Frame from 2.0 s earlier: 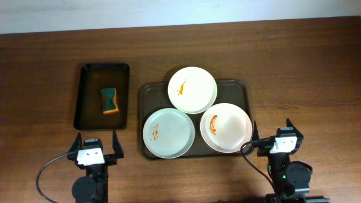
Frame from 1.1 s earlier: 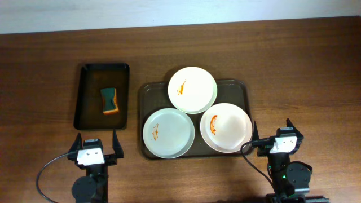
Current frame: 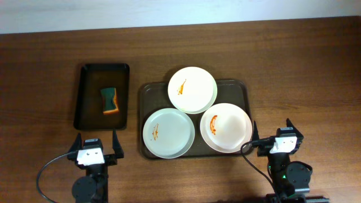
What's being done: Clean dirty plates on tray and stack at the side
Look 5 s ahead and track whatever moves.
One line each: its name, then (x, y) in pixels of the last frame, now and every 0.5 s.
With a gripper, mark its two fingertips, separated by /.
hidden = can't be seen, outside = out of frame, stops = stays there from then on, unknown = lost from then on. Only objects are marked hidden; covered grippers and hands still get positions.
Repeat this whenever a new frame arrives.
green and orange sponge: (109, 101) (109, 101) (109, 101) (109, 101) (109, 107) (107, 105) (105, 102) (104, 102) (103, 101) (103, 101) (100, 98)
robot's left gripper: (78, 135)/(110, 131) (83, 132)/(115, 129) (87, 106)/(118, 106) (95, 97)/(116, 93) (94, 105)/(119, 101) (103, 115)/(105, 115) (96, 98)/(109, 96) (90, 99)/(115, 96) (92, 107)/(108, 106) (95, 100)/(104, 99) (100, 102)/(100, 102)

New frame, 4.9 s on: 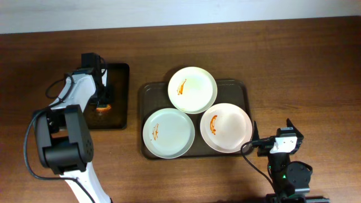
green and orange sponge: (103, 103) (89, 78) (81, 72) (95, 71) (97, 70) (94, 70) (93, 72) (104, 80) (119, 90) (134, 100) (147, 111)
robot's left gripper: (100, 102)/(102, 102) (80, 64)/(80, 64) (71, 65)/(71, 65) (105, 79)/(105, 79) (102, 69)/(102, 69) (97, 70)/(97, 70) (93, 80)/(93, 80) (108, 89)/(108, 89) (102, 92)/(102, 92) (112, 85)/(112, 85) (175, 139)/(175, 139)

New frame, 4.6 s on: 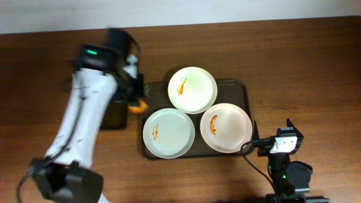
green and orange sponge: (137, 101) (150, 113) (163, 124) (176, 136) stops
robot's left gripper: (135, 97)/(135, 97) (170, 138)/(179, 138) (117, 113)/(145, 102) (106, 121)/(132, 107) (103, 123)/(130, 109) (103, 125)/(130, 111) (104, 124)/(130, 110) (104, 124)/(131, 110) (112, 131)/(138, 117) (132, 128)/(144, 123) (162, 134)/(176, 131)
robot's right gripper: (255, 122)/(286, 120) (255, 122)/(286, 120) (256, 122)/(286, 119) (237, 140)/(267, 117) (232, 104)/(253, 88) (208, 112)/(226, 111) (188, 124)/(197, 122) (190, 126)/(194, 125) (192, 126)/(193, 126) stops

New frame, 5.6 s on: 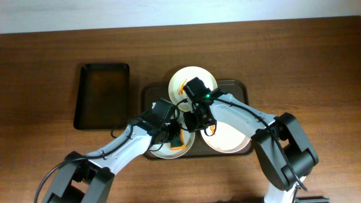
green and orange sponge: (177, 138) (156, 135) (168, 139) (161, 137) hidden hidden (107, 111) stops
pale blue plate: (169, 134) (169, 134) (169, 134) (169, 133) (167, 134) (167, 123) (167, 108) (196, 82) (267, 73) (279, 79) (279, 79)
robot's left gripper: (170, 134)/(175, 133) (147, 129)/(147, 129) (164, 133)/(164, 133) (152, 131)/(152, 131) (136, 108)/(136, 108) (100, 103)/(100, 103) stops
robot's right gripper: (192, 128)/(192, 128) (192, 130)/(192, 130) (192, 130)/(192, 130) (192, 130)/(192, 130) (191, 132)/(191, 132) (198, 99)/(198, 99) (181, 99)/(181, 99) (214, 82)/(214, 82) (305, 77)/(305, 77) (280, 77)/(290, 86) (206, 91)/(220, 91)

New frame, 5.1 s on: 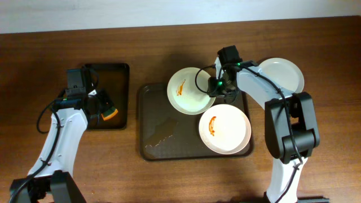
green and orange sponge: (108, 111) (110, 107) (115, 99) (113, 101) (109, 98) (118, 101) (145, 111) (168, 118) (164, 117) (150, 114) (163, 121)
cream plate: (192, 91) (179, 108) (166, 131) (166, 131) (166, 131) (164, 125) (168, 121) (171, 118) stops
robot's left gripper: (100, 104)/(100, 104) (100, 104)/(100, 104) (109, 92)/(109, 92) (106, 96)/(106, 96) (101, 89)/(101, 89) (113, 97)/(113, 97) (152, 105)/(152, 105) (168, 113)/(168, 113) (154, 108)/(154, 108) (146, 106)/(146, 106) (161, 117)/(161, 117)
robot's right gripper: (208, 93)/(218, 93) (193, 107)/(193, 107) (188, 127)/(188, 127) (189, 127)/(189, 127) (188, 126)/(189, 126) (187, 118)/(187, 118) (193, 113)/(193, 112) stops

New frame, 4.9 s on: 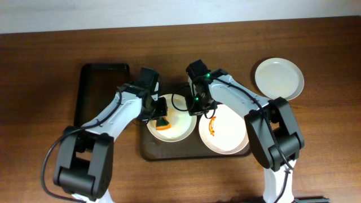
green and orange sponge: (162, 121) (168, 121) (149, 114) (162, 124) (168, 118) hidden hidden (131, 120) (137, 115) stops
cream plate: (171, 118) (174, 116) (168, 115) (173, 118) (174, 116) (177, 107) (191, 88) (204, 80) (283, 67) (281, 75) (280, 78)
robot's left gripper: (159, 115)/(159, 115) (165, 116)/(165, 116) (142, 107)/(142, 107) (159, 118)/(159, 118) (151, 115)/(151, 115) (110, 98)/(110, 98) (112, 109)/(112, 109) (123, 111)/(123, 111) (131, 108)/(131, 108) stops
robot's right gripper: (194, 113)/(195, 113) (196, 113)/(196, 113) (192, 114)/(192, 114) (195, 114)/(196, 114) (197, 113)/(197, 113) (196, 103)/(196, 103) (202, 72)/(202, 72) (212, 75)/(212, 74) (316, 76)/(316, 77) (268, 82)/(278, 91) (225, 110)/(248, 101)

